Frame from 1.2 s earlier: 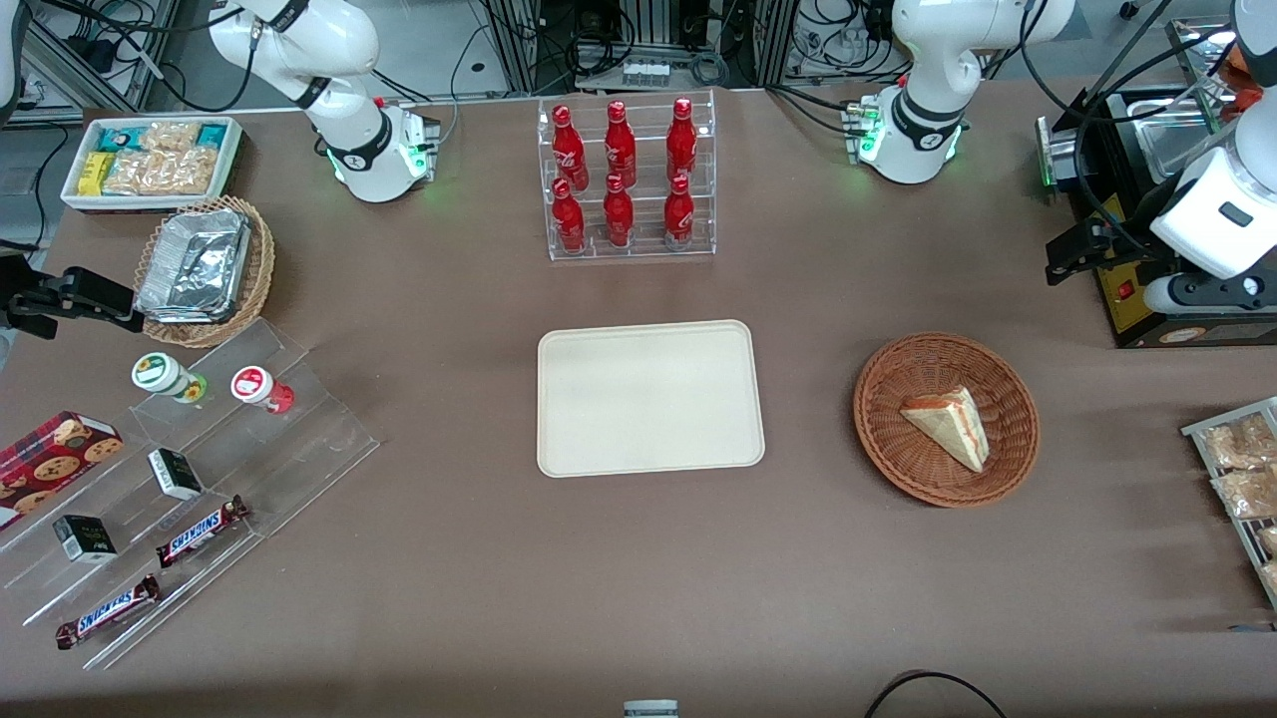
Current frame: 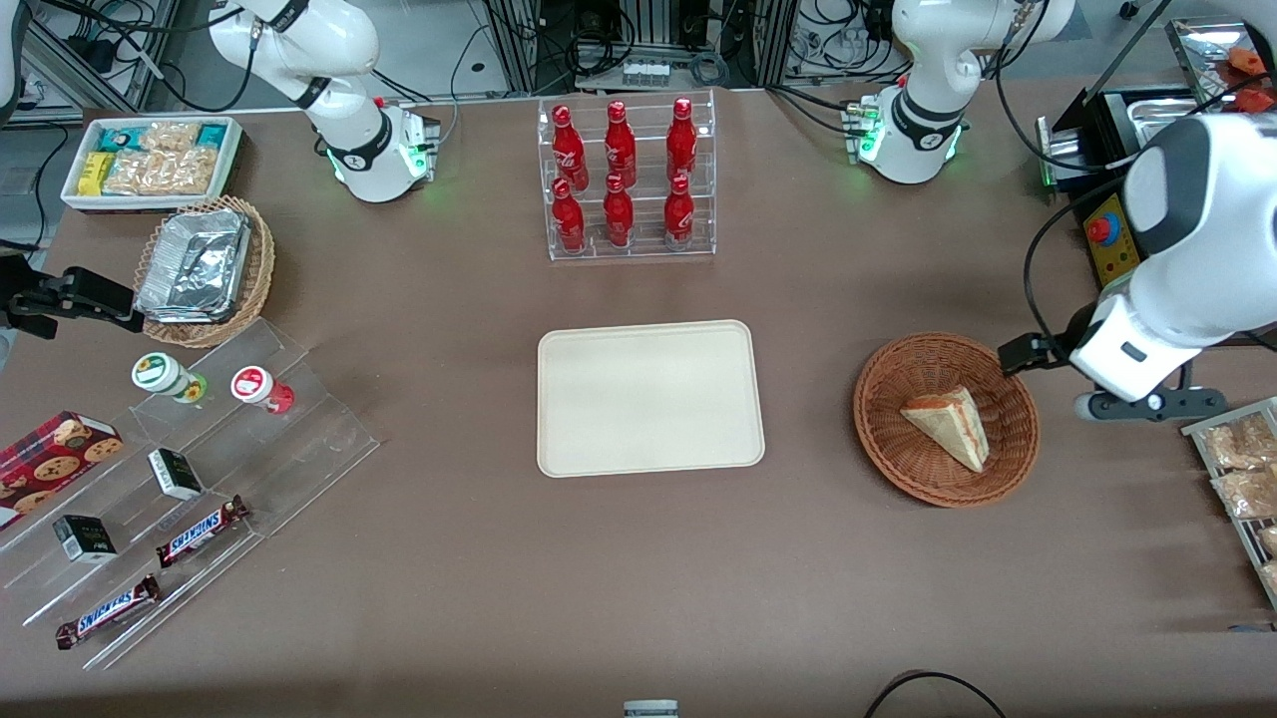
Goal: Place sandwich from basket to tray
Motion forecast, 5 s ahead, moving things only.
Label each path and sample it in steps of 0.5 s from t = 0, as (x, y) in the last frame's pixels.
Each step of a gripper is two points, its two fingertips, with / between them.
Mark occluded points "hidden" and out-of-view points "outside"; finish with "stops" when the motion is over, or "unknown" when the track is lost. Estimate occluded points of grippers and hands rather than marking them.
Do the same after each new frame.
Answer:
triangular sandwich: (952, 425) (952, 425) (952, 425) (952, 425) (952, 425) (952, 425) (953, 425) (958, 426) (958, 427) (911, 429) (796, 423)
gripper: (1008, 371)/(1079, 366) (991, 380)/(1055, 367) (978, 391)/(1035, 369) (970, 403)/(1017, 371) (954, 412)/(995, 379) (946, 421)/(984, 388) (941, 424)/(976, 392) (945, 417)/(958, 406) (958, 408)/(966, 402) (906, 401)/(916, 397) (787, 389)/(797, 386)

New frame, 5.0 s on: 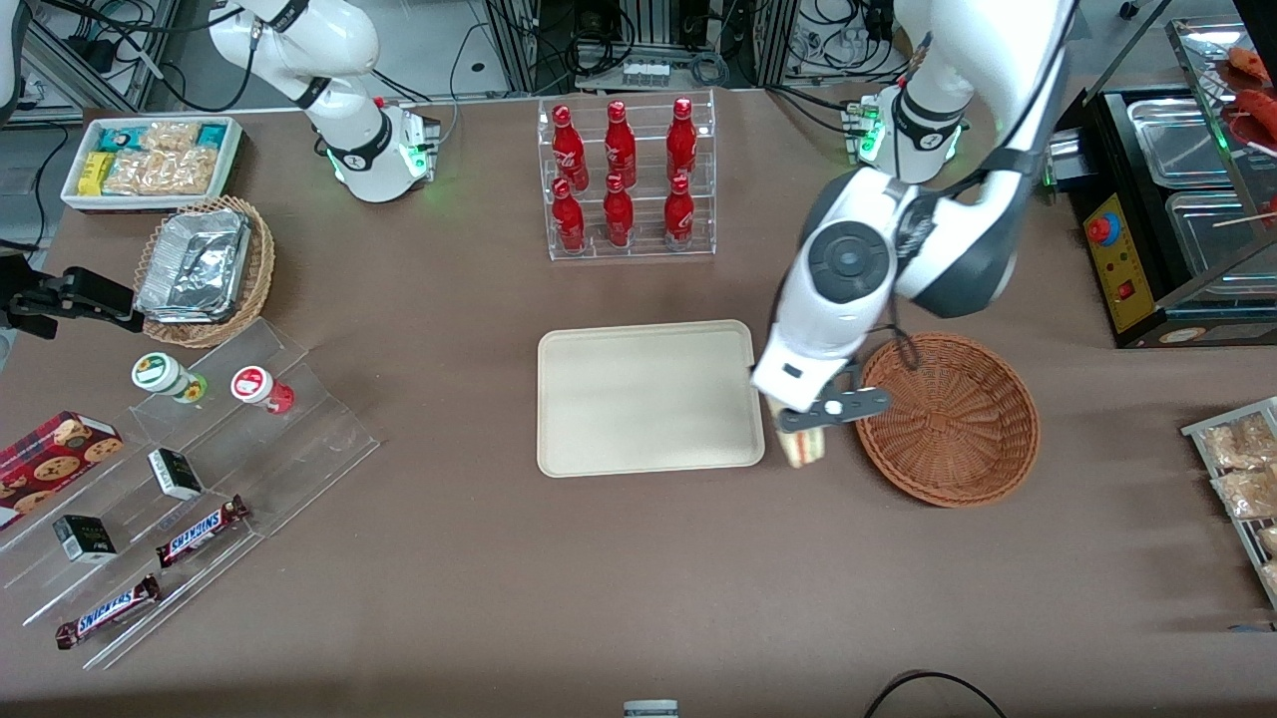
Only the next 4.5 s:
triangular sandwich: (796, 423) (727, 414) (665, 405) (642, 400) stops
gripper: (787, 389)/(797, 386) (707, 384)/(716, 383) (657, 379)/(666, 379) (642, 375)/(651, 375) (623, 376)/(658, 376) (657, 371)/(718, 360) (810, 341)/(879, 323) (973, 306)/(1049, 296) (1035, 269)/(1113, 265) (1061, 270)/(1141, 268)

